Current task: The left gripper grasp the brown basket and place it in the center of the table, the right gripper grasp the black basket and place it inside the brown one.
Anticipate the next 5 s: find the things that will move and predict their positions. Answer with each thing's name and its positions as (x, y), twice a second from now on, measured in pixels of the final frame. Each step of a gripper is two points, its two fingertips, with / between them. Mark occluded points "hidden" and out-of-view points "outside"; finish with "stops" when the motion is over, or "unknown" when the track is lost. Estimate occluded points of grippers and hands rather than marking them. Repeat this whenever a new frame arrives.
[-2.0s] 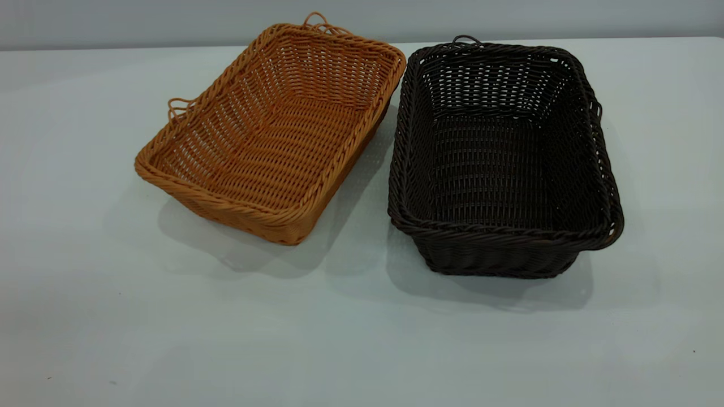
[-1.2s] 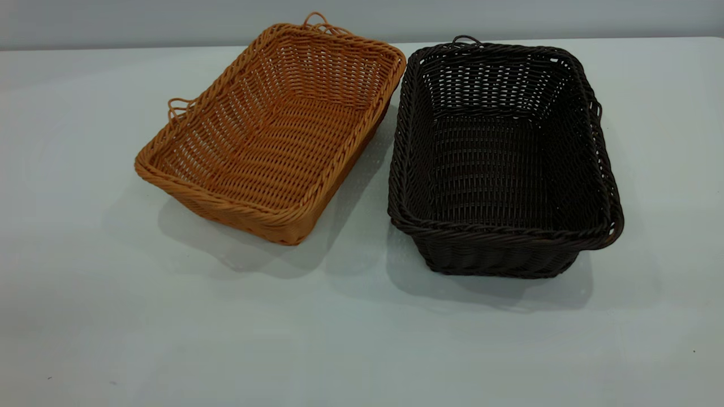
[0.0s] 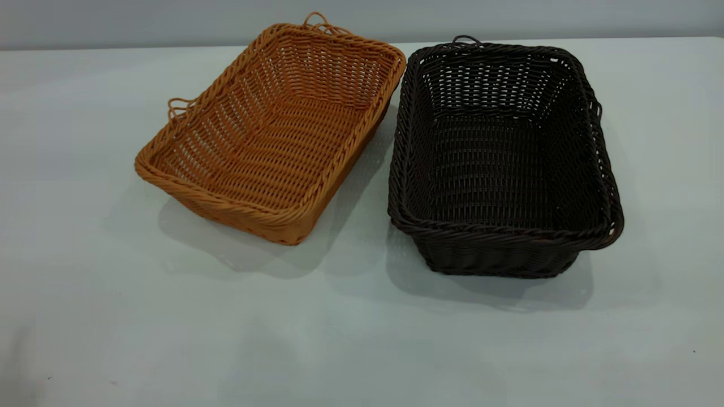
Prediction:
brown wicker basket: (273, 133) (273, 133) (273, 133) (272, 133) (265, 106) (253, 49) (248, 35) (247, 37) (234, 37) (272, 90) (338, 163)
black wicker basket: (502, 158) (502, 158) (502, 158) (502, 158) (502, 158) (502, 158) (502, 156) (501, 152) (543, 111) (609, 62) (640, 40)
robot's left gripper: outside outside (122, 18)/(166, 26) (198, 88)/(234, 96) (231, 102)/(236, 103) outside outside outside outside outside (362, 110)/(362, 115)
robot's right gripper: outside outside outside outside (677, 98)/outside (493, 175)/(538, 235) (480, 215)/(516, 270) (501, 221)/(535, 269) (562, 207)/(567, 213) outside outside

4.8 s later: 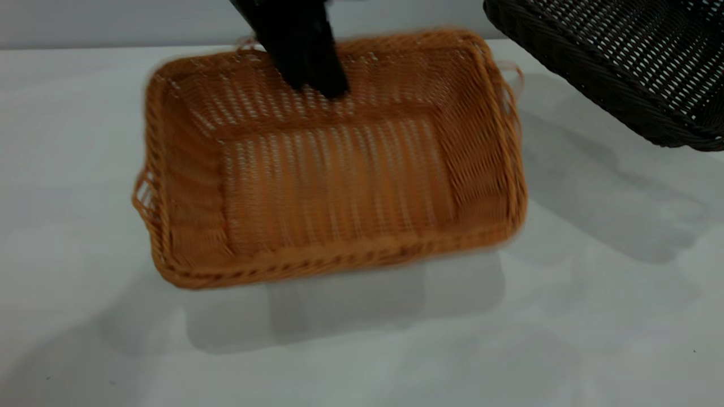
brown wicker basket: (334, 158) (349, 172) (359, 178) (359, 174) (359, 174) (362, 176) stops
black wicker basket: (643, 40) (636, 40) (628, 37) (527, 46) (367, 85) (364, 122) (365, 134) stops
robot's left gripper: (333, 77)/(334, 82) (381, 115)/(381, 122) (379, 78)/(383, 113) outside outside outside outside outside outside outside outside
robot's right gripper: outside outside outside (700, 29)/(704, 35) (520, 55)/(525, 58) (505, 97)/(511, 99) (502, 114)/(509, 117) (485, 97)/(529, 109) outside outside outside

